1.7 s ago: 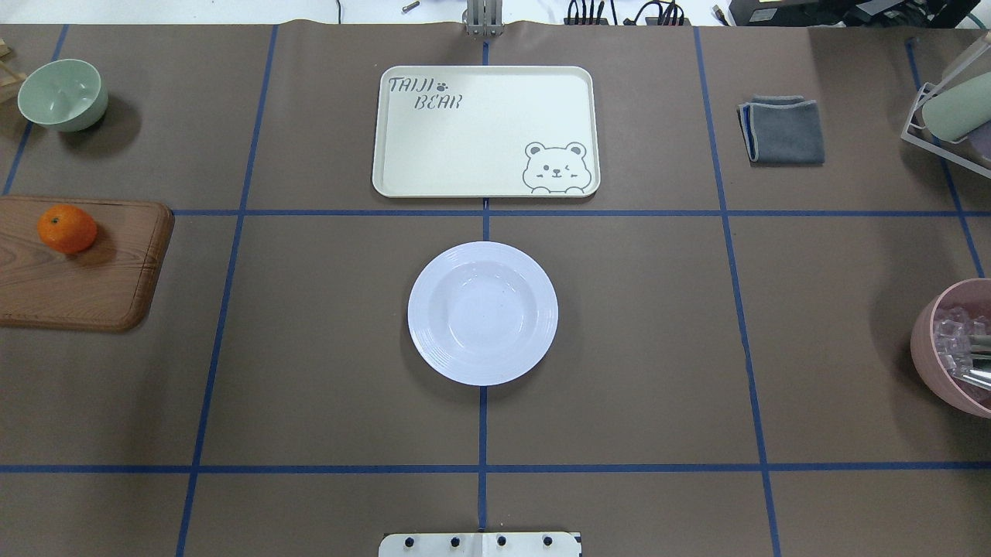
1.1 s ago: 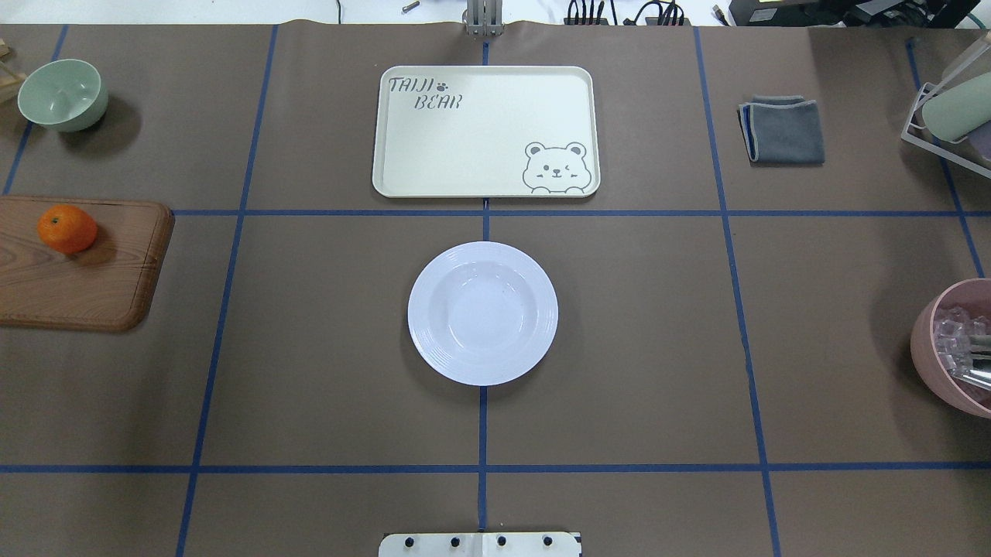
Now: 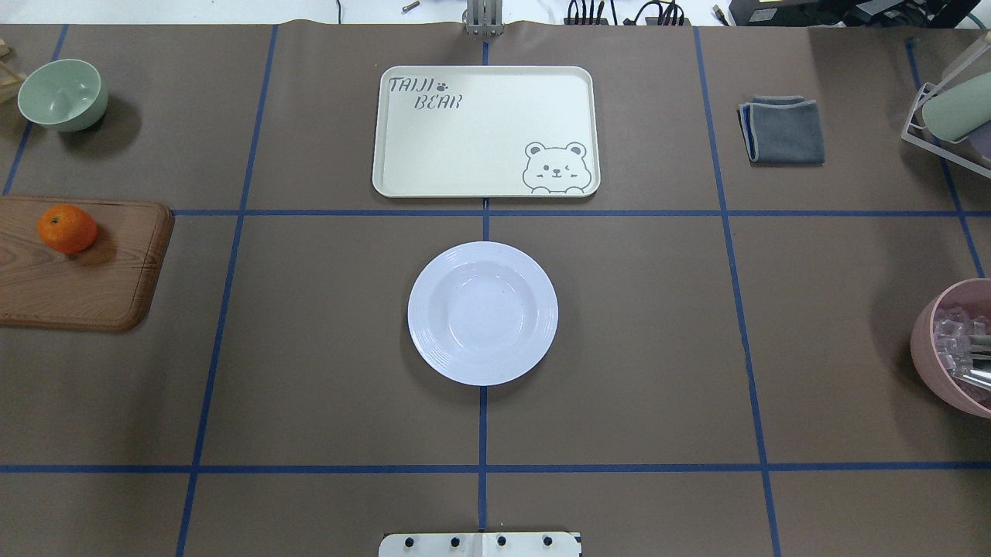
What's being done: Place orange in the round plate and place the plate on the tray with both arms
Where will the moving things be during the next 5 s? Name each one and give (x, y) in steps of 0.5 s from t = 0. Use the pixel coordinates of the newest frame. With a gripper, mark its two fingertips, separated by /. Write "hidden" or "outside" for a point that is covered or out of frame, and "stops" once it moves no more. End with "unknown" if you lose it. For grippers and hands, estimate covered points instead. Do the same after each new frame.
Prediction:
orange: (67, 229) (67, 229) (67, 229) (67, 229) (67, 229) (67, 229) (67, 229) (67, 229) (74, 226) (126, 177) (232, 204)
robot's left gripper: outside outside outside outside/(9, 200) (7, 213)/(64, 214) (16, 216)/(73, 219) (28, 218)/(85, 222) (29, 220)/(86, 225) (48, 218)/(90, 222) (112, 161)/(159, 162) (290, 192)/(339, 184)

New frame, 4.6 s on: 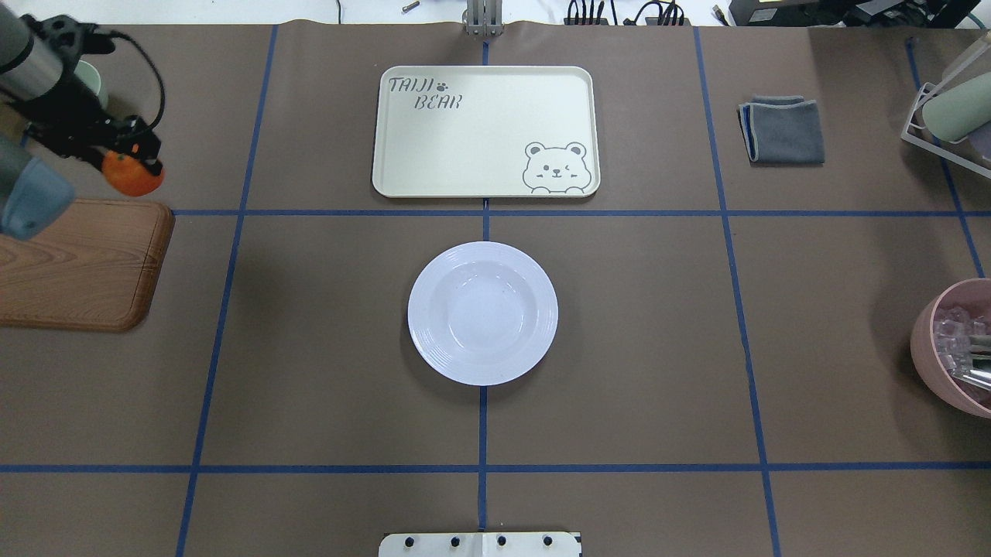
orange: (133, 170) (248, 210) (363, 249) (463, 288) (471, 314) stops
robot's left gripper: (131, 155)/(179, 155) (316, 206)/(364, 197) (420, 272)/(464, 262) (445, 297)/(488, 288) (446, 313)/(490, 305) (430, 296)/(487, 287) (326, 211)/(385, 195) (165, 120)/(229, 116) (88, 101)/(156, 109) (80, 106)/(148, 114) (80, 108)/(147, 116)
robot's right gripper: outside outside outside outside outside outside (857, 157)/(912, 166) (681, 169)/(728, 192) (599, 205)/(639, 232) (553, 239)/(589, 267) (523, 263)/(560, 289)

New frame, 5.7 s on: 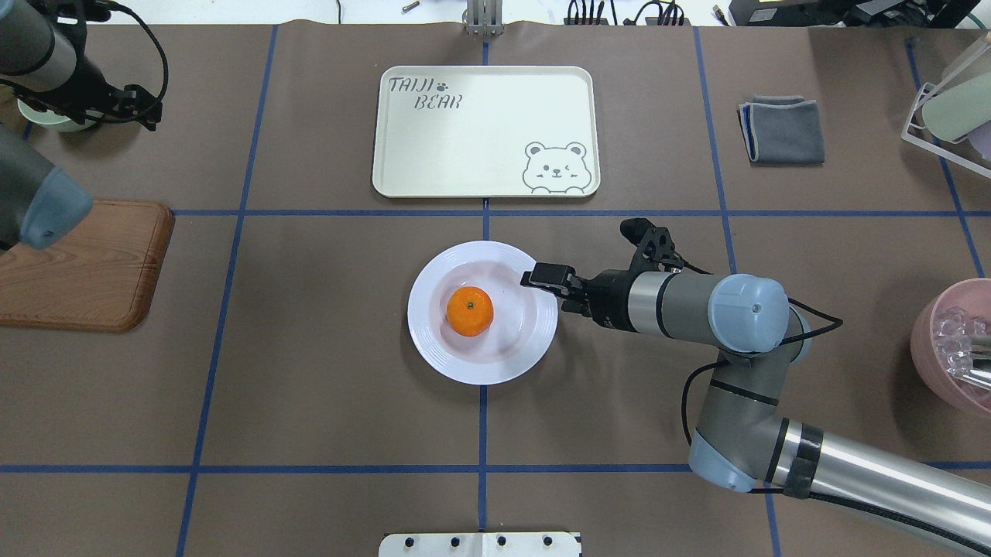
orange: (471, 313) (471, 313) (471, 313) (464, 311) (450, 307) (430, 297) (404, 266) (418, 143) (454, 97) (469, 99) (468, 108)
white round plate: (483, 313) (483, 313) (483, 313) (477, 313) (463, 309) (443, 301) (426, 285) (433, 159) (467, 108) (480, 108) (479, 120)
robot's right gripper: (521, 279)/(558, 303) (522, 280)/(559, 304) (505, 291)/(542, 316) (491, 298)/(528, 323) (488, 297)/(525, 323) (479, 294)/(493, 306) (458, 271)/(462, 275) (468, 177)/(471, 182) (504, 116)/(506, 120) (510, 129)/(512, 133) (516, 129)/(547, 156)

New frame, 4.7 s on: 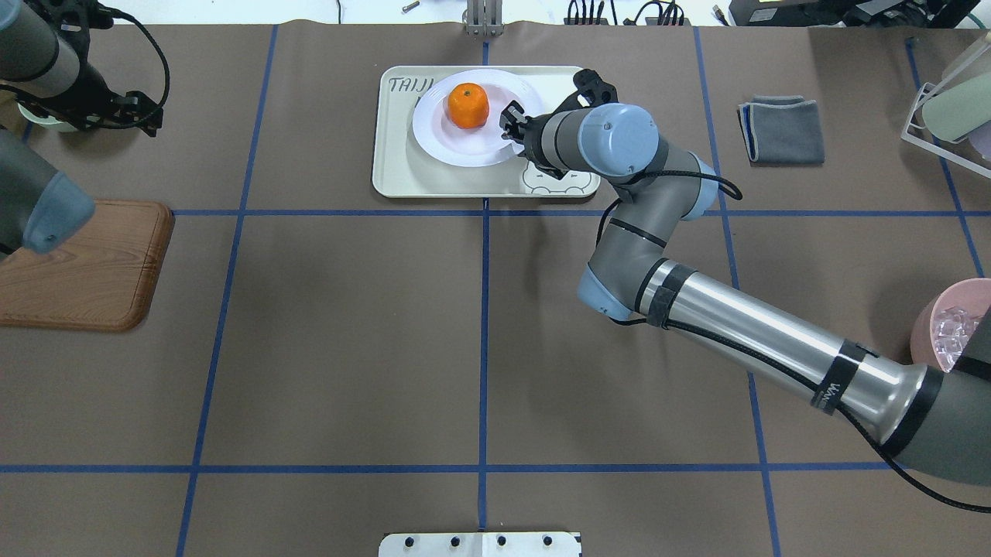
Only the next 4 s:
robot's left gripper: (79, 116)/(146, 124) (75, 119)/(142, 127) (52, 116)/(119, 128) outside outside outside outside stops
robot's right gripper: (507, 135)/(518, 148) (539, 124)/(583, 154) (712, 115)/(776, 125) (982, 129)/outside outside outside outside outside outside

